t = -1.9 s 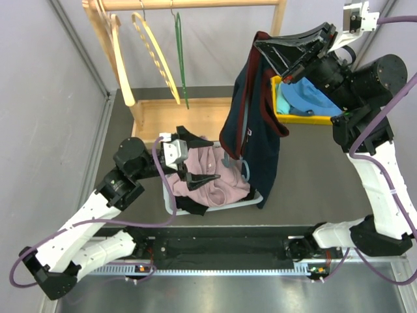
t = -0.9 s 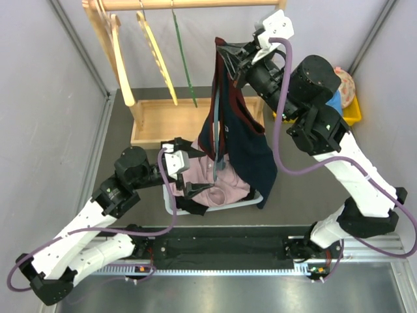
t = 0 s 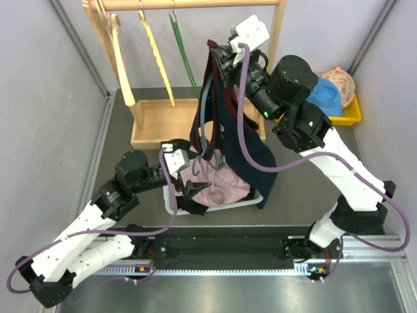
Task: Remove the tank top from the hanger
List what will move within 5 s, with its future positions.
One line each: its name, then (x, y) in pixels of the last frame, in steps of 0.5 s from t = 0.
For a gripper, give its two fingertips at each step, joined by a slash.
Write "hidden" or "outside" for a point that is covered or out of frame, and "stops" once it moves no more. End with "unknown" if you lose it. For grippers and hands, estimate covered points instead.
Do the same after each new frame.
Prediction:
navy tank top with maroon trim: (233, 132) (250, 136) (254, 132) (247, 117) (238, 134) (229, 150) (222, 164) (225, 164) (224, 164) (223, 153) (193, 137)
blue-grey plastic hanger: (209, 117) (229, 118) (220, 97) (167, 43) (160, 48) (153, 53) (148, 57) (153, 57) (156, 58) (156, 60) (149, 57)
robot's left gripper: (202, 156)/(211, 183) (202, 154)/(203, 155) (199, 124)/(200, 125) (144, 83)/(145, 85) (116, 94)/(118, 95) (121, 101)/(123, 103) (131, 101)/(133, 103) (136, 101)/(137, 102) (139, 102)/(140, 103) (138, 104)/(139, 105) (129, 102)/(131, 104)
robot's right gripper: (211, 49)/(211, 49) (247, 60)/(247, 60) (265, 71)/(265, 71) (268, 32)/(268, 32) (219, 33)/(219, 33) (210, 146)/(225, 127) (243, 171)/(264, 155) (261, 181)/(284, 176) (259, 178)/(259, 178) (252, 156)/(252, 156) (215, 142)/(215, 142)

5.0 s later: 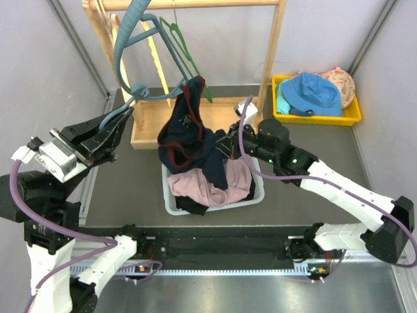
navy tank top with maroon trim: (192, 137) (206, 156) (209, 171) stops
blue-grey plastic hanger: (149, 57) (180, 101) (207, 148) (208, 160) (206, 164) (205, 168) (206, 169) (210, 166) (227, 159) (252, 128) (269, 100)
robot's left gripper: (129, 102)/(131, 104) (154, 131)/(155, 132) (172, 164)/(173, 166) (169, 169)/(169, 170) (170, 170)/(170, 171) (172, 171)/(172, 173) (173, 170)/(173, 172) (173, 157)/(176, 178) (172, 153)/(176, 183) stops
robot's right gripper: (215, 144)/(215, 144) (226, 173)/(244, 162) (262, 137)/(284, 115) (245, 140)/(259, 106) (210, 164)/(212, 127) (216, 171)/(217, 146) (217, 170)/(218, 153) (227, 172)/(229, 158) (250, 161)/(251, 159) (302, 152)/(303, 150) (293, 127)/(295, 126)

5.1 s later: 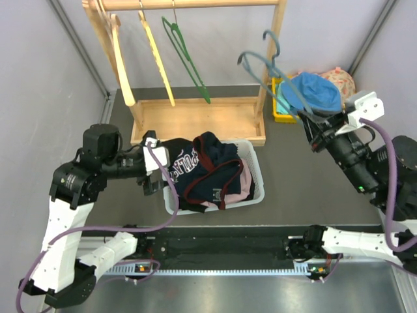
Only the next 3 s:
blue-grey plastic hanger: (275, 83) (256, 68) (237, 52) (224, 43) (221, 46) (219, 51) (221, 48)
robot's left gripper: (169, 150)/(174, 181) (167, 148)/(173, 179) (166, 148)/(173, 179) (166, 148)/(173, 178) (161, 138)/(175, 164) (151, 154)/(171, 173) (150, 146)/(173, 153)
robot's right gripper: (297, 109)/(300, 108) (251, 67)/(253, 66) (249, 48)/(251, 48) (239, 55)/(241, 55) (226, 91)/(250, 83) (252, 125)/(277, 120) (256, 136)/(281, 131)

